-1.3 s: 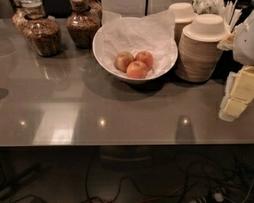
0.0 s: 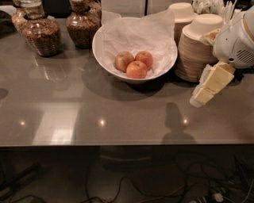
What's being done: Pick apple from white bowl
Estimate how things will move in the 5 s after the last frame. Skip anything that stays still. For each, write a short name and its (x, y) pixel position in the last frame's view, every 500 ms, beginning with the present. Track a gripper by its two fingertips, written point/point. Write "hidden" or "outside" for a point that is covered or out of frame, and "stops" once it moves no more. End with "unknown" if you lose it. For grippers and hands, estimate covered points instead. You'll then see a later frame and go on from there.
robot gripper with yellow fingers: (194, 104)/(201, 40) (178, 91)/(184, 29) (162, 77)/(167, 18) (153, 68)/(156, 9) (153, 58)/(150, 7) (153, 51)/(149, 17) (157, 55)/(149, 19) (156, 57)/(147, 24) (153, 60)/(144, 29) (151, 64)/(142, 33) (149, 68)/(140, 37)

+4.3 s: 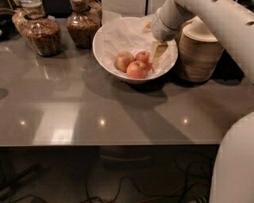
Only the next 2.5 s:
robot gripper with yellow fingers: (152, 62)/(143, 31) (150, 66)/(141, 36) (149, 69)/(140, 42) (149, 69)/(140, 48) stops

